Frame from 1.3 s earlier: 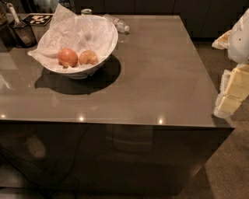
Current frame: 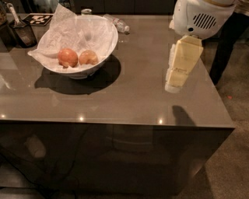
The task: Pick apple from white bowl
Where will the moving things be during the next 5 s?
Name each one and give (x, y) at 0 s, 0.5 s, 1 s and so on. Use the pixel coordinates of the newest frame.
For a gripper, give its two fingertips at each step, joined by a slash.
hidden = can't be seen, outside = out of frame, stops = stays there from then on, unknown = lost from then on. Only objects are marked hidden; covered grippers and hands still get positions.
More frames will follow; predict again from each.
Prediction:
robot gripper with yellow fingers: (172, 90)/(171, 79) (143, 68)/(143, 58) (135, 64)/(136, 54) (113, 53)/(114, 44) (91, 43)/(93, 35) (87, 44)/(89, 35) (83, 45)/(85, 36) (79, 47)/(82, 37) (77, 51)/(80, 42) (76, 56)/(79, 46) (76, 59)/(80, 49)

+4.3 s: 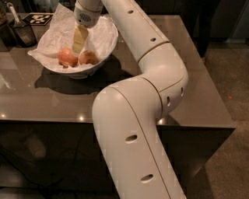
robot gripper with yellow fingers: (75, 55)/(79, 45) (76, 58)/(80, 48) (76, 60)/(80, 50) (76, 62)/(80, 52) (77, 64)/(82, 54) (79, 66)/(83, 56) (79, 66)/(84, 57) (81, 66)/(85, 58) (83, 68)/(87, 60) (83, 67)/(87, 60) (80, 63)/(84, 56)

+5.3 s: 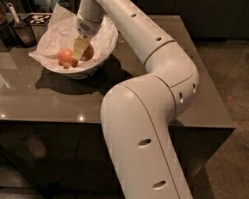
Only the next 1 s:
pale red-yellow apple: (84, 52) (81, 44) (78, 36)
robot gripper with yellow fingers: (76, 59)/(81, 51) (72, 51)/(77, 44) (68, 42)/(74, 36)

